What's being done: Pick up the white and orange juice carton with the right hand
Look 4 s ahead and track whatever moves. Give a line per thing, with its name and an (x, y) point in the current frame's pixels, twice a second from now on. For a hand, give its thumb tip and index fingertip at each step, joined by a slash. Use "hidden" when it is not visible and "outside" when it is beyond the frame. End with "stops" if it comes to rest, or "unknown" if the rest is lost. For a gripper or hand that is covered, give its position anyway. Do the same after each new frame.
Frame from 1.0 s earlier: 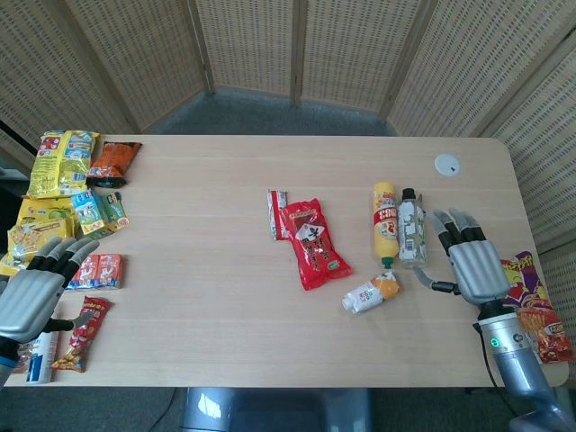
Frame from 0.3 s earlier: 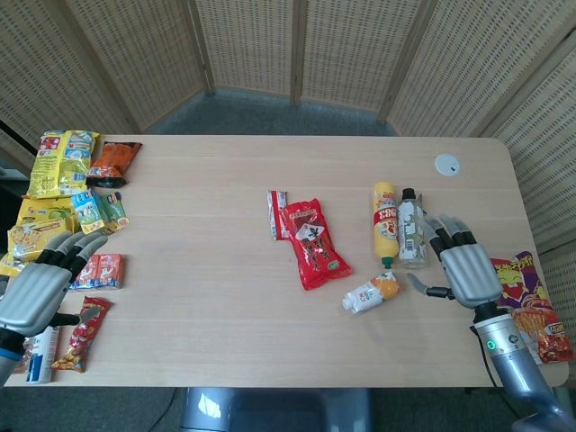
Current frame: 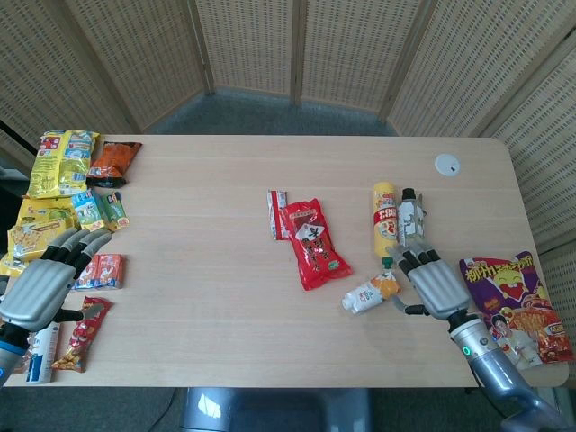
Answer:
white and orange juice carton: (372, 293) (372, 293) (372, 293) (372, 293) (372, 293) (373, 296) (370, 292) (353, 260) (336, 223)
right hand: (392, 295)/(388, 248) (382, 303)/(364, 268) (377, 302)/(359, 273) (385, 308)/(363, 273) (386, 310)/(361, 274) (377, 310)/(360, 281) (372, 305)/(358, 278) (354, 274)/(344, 244) (335, 238)/(327, 204)

